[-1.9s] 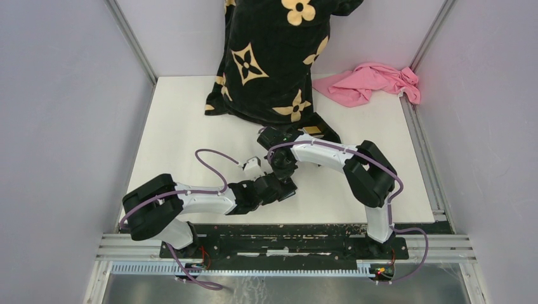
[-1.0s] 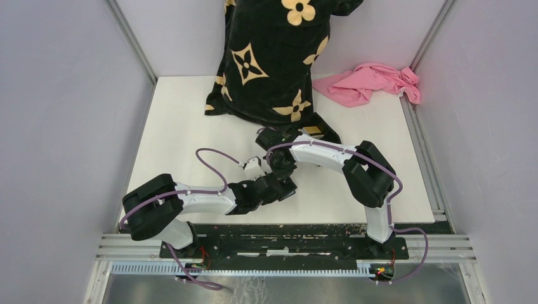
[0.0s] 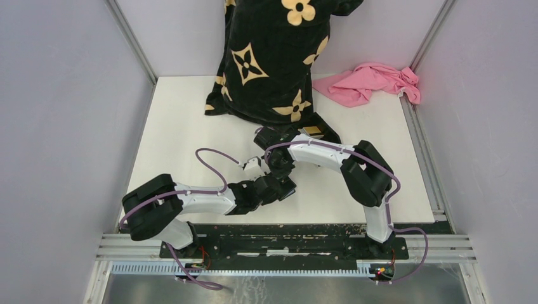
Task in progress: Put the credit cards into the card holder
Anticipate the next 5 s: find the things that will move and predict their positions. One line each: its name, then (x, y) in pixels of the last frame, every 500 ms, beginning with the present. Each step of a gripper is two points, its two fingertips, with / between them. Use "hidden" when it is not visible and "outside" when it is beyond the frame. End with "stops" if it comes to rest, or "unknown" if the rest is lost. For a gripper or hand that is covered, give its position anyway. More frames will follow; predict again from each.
robot's right gripper: (280, 180)/(280, 180) (276, 180)/(276, 180) (278, 179)/(278, 179) (279, 179)/(279, 179) (279, 180)/(279, 180) (280, 181)/(280, 181) (280, 181)/(280, 181) (279, 179)/(280, 180) (275, 176)/(279, 177) (274, 173)/(278, 173) (277, 167)/(282, 167)

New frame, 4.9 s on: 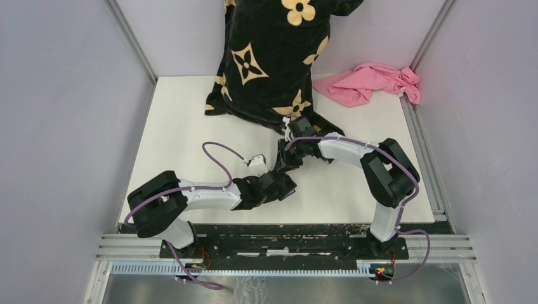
robot's right gripper: (275, 170)/(279, 170) (288, 169)/(294, 170) (285, 172)/(290, 173) (288, 174)/(293, 176) (286, 174)/(291, 175) (284, 177)/(289, 178) (283, 178)/(289, 179) (281, 177)/(286, 178) stops

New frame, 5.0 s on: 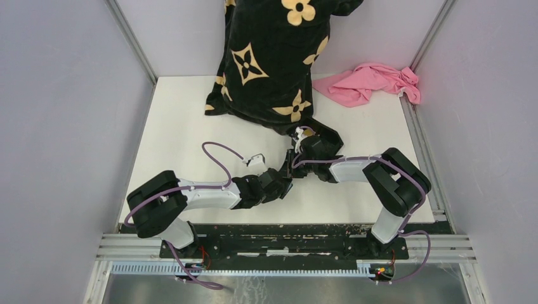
robot's left gripper: (274, 192)/(276, 192) (274, 193)/(276, 192) (274, 193)/(276, 192) (274, 193)/(276, 192) (274, 193)/(276, 192) (274, 193)/(276, 192) (274, 192)/(276, 191) (263, 180)/(268, 179) (259, 174)/(263, 172) (258, 186)/(261, 185) (267, 186)/(269, 185)
robot's right gripper: (278, 177)/(282, 177) (278, 178)/(283, 177) (279, 179)/(284, 178) (280, 180)/(284, 179) (280, 180)/(284, 180) (280, 181)/(284, 181) (280, 181)/(286, 180) (285, 197)/(297, 195) (293, 176)/(299, 175) (300, 187)/(303, 187) (298, 188)/(303, 189)

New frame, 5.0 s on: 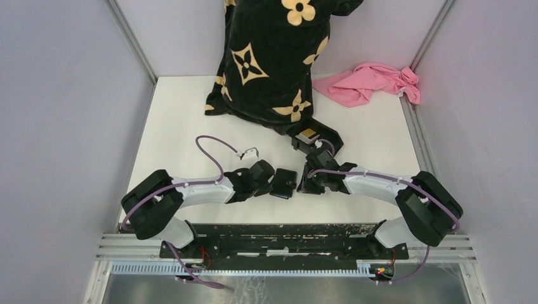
robot's right gripper: (298, 189)/(303, 190) (296, 177)/(301, 180) (294, 179)/(299, 183) (294, 180)/(298, 184) (292, 182)/(297, 185) (291, 182)/(296, 185) (290, 180)/(294, 183) (288, 177)/(293, 180) stops

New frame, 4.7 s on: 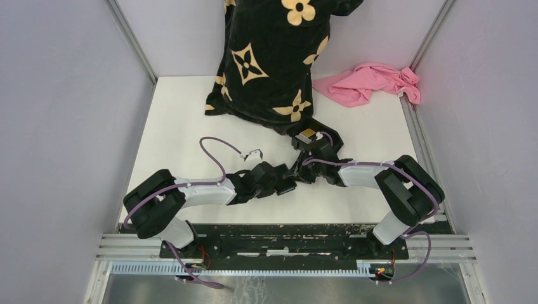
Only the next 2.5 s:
robot's left gripper: (271, 188)/(273, 188) (271, 188)/(273, 188) (272, 188)/(273, 187) (272, 188)/(274, 187) (271, 188)/(274, 187) (257, 186)/(261, 185)
robot's right gripper: (286, 175)/(291, 178) (285, 176)/(291, 178) (284, 175)/(290, 177) (284, 175)/(290, 177) (282, 176)/(291, 177) (283, 165)/(294, 165)

